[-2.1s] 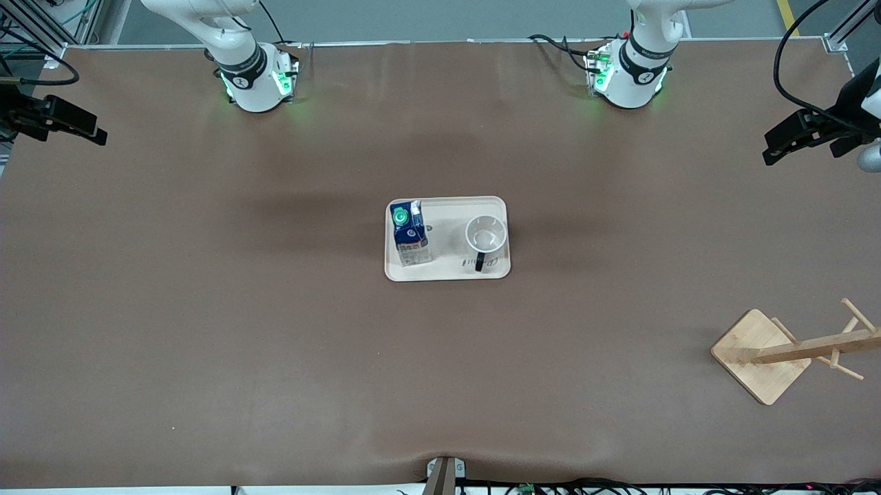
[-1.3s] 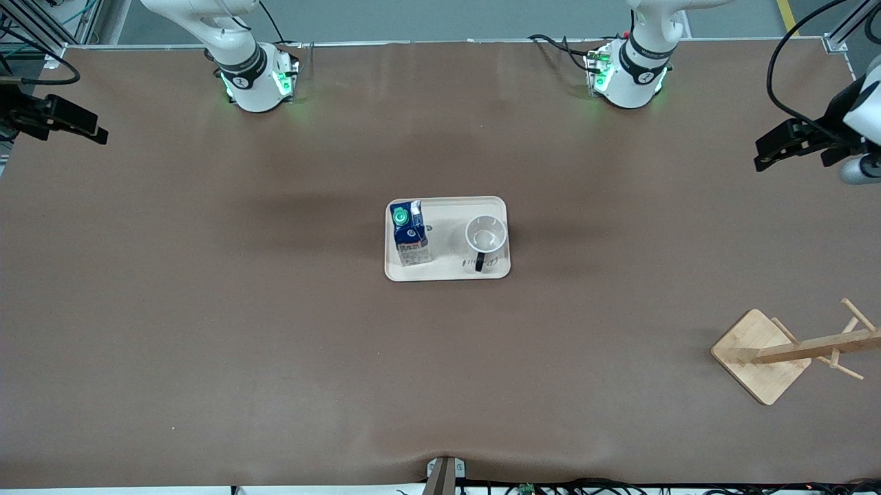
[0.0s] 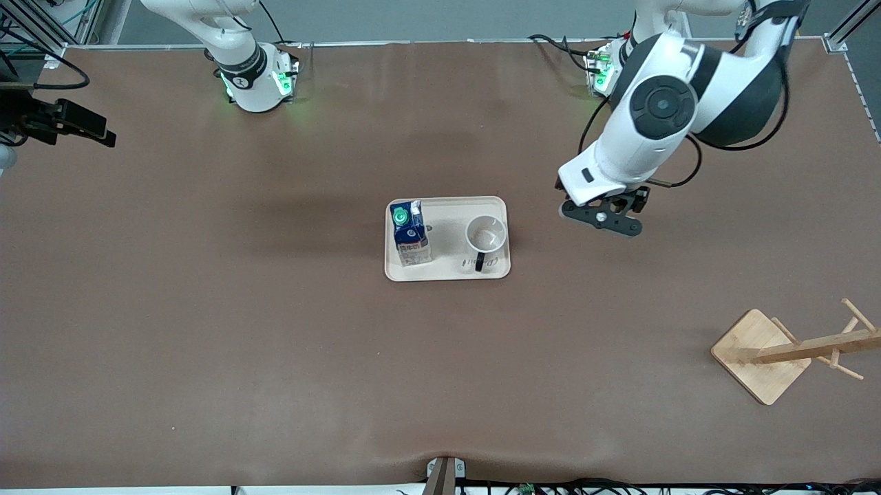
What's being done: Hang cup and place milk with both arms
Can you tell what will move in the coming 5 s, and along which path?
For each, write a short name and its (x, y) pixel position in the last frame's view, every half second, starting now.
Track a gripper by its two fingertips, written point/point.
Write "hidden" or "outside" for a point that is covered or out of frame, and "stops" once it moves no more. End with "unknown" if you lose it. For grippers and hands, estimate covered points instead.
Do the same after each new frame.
white smiley mug: (485, 239) (485, 239) (485, 239) (485, 239) (484, 242) (485, 246) (534, 242) (608, 233) (698, 221) (775, 223) (803, 239)
robot's left gripper: (571, 194)/(616, 207) (528, 203)/(566, 214) (505, 220)/(537, 230) (492, 233)/(519, 242) (489, 243)/(507, 249) (494, 252)/(496, 253) (536, 251)/(539, 252) (622, 235)/(624, 235) (730, 228)/(733, 228) (806, 232)/(809, 233) (835, 253)/(838, 254)
robot's right gripper: (57, 139)/(112, 141) (70, 150)/(123, 151) (76, 154)/(129, 155) (80, 152)/(132, 153) (80, 152)/(132, 153) (88, 153)/(140, 153) (134, 157)/(185, 157) (214, 167)/(263, 169) (293, 187)/(340, 188) (340, 205)/(384, 207) (375, 214)/(416, 216)

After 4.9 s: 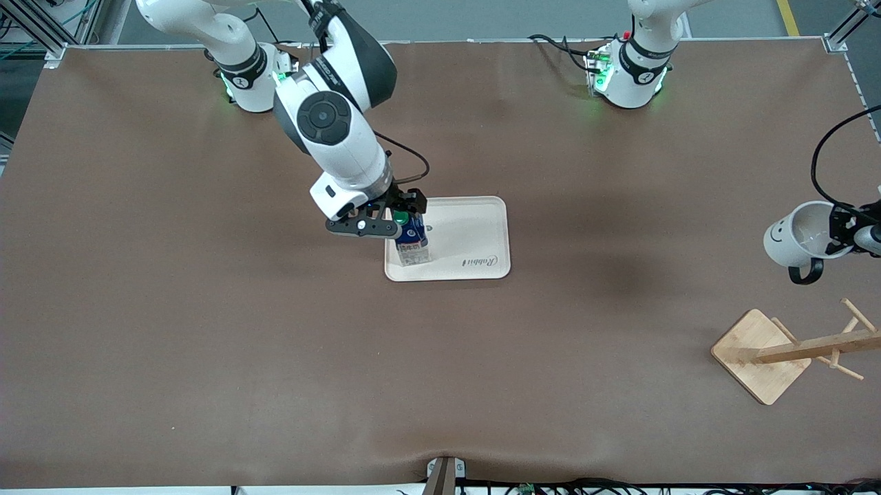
white smiley mug: (801, 238) (819, 252) (832, 265) (837, 277) (827, 296) (826, 316) (822, 328) (823, 326) (823, 323) stops
blue and white milk carton: (409, 232) (409, 232) (409, 232) (408, 233) (390, 236) (323, 236) (242, 234) (208, 241) (174, 248) stops
robot's left gripper: (831, 251)/(835, 252) (850, 265)/(853, 266) (865, 283)/(868, 285) (874, 287)/(877, 289) (850, 287)/(876, 300) (845, 280)/outside (807, 262)/(860, 275) (753, 251)/(802, 243) (753, 239)/(807, 230) (748, 195)/(808, 186) (755, 160)/(817, 152)
robot's right gripper: (373, 213)/(415, 215) (384, 216)/(425, 218) (385, 218)/(425, 219) (392, 221)/(422, 223) (390, 227)/(412, 229) (296, 217)/(320, 223) (191, 224)/(213, 230) (133, 237)/(153, 240) (138, 240)/(158, 243) (142, 242)/(164, 245) (132, 232)/(169, 236)

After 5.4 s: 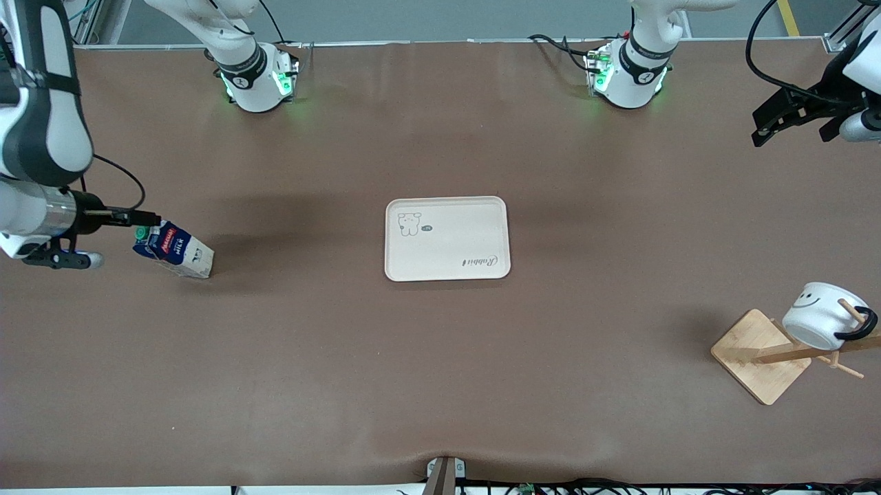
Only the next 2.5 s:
robot's right gripper: (115, 216)/(155, 219) (54, 180)/(103, 176) (51, 145)/(105, 144) (56, 118)/(109, 120) (51, 120)/(107, 122) (41, 133)/(98, 137)

